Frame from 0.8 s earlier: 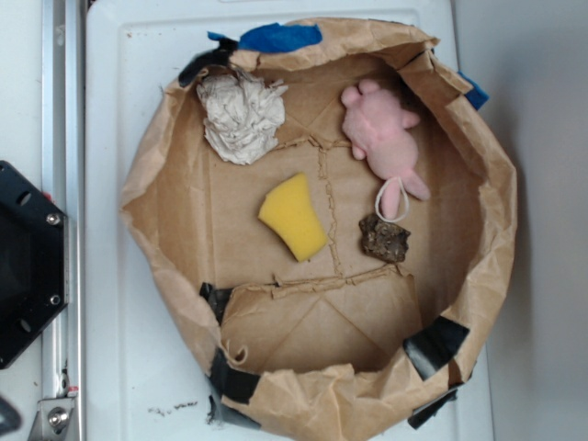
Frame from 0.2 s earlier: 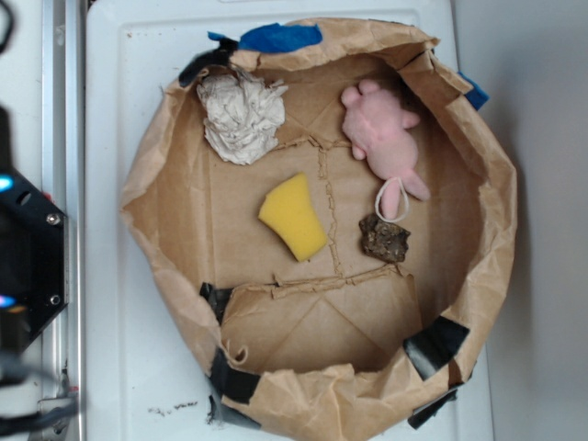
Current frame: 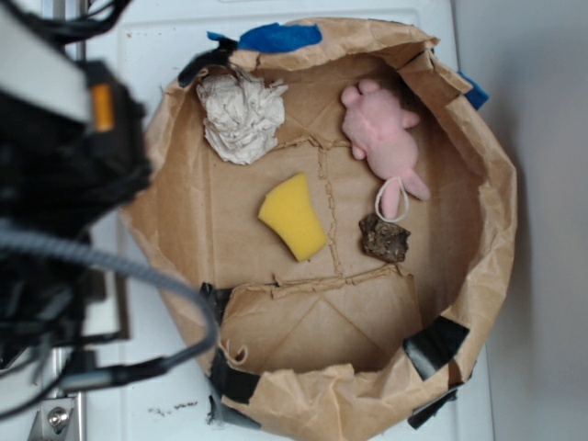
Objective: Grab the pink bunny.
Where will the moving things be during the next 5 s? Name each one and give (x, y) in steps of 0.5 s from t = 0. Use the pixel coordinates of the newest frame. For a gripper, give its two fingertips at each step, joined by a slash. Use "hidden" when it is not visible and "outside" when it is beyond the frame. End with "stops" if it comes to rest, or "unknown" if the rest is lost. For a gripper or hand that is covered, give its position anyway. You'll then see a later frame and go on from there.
robot's right gripper: (100, 152)/(109, 296) (243, 146)/(251, 270) (327, 159)/(304, 273) (354, 164)/(305, 263) (368, 162)/(310, 237) (394, 131)/(341, 197) (406, 110)/(347, 176) (413, 96)/(353, 165) (409, 104)/(353, 168) (411, 121)/(355, 183) (412, 129)/(356, 190)

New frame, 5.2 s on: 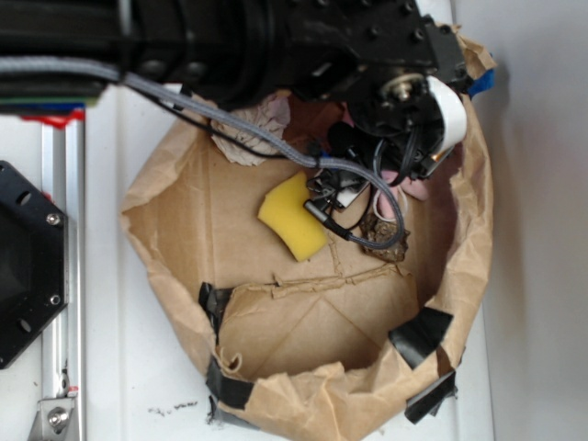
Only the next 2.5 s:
pink plush bunny: (383, 142) (381, 147) (377, 148) (350, 180) (322, 277) (290, 244)
robot's right gripper: (413, 127)/(357, 188) (412, 139)/(362, 193) (408, 146)/(371, 187) (392, 168)/(351, 214) (371, 261)/(331, 330) (324, 214)/(302, 295)

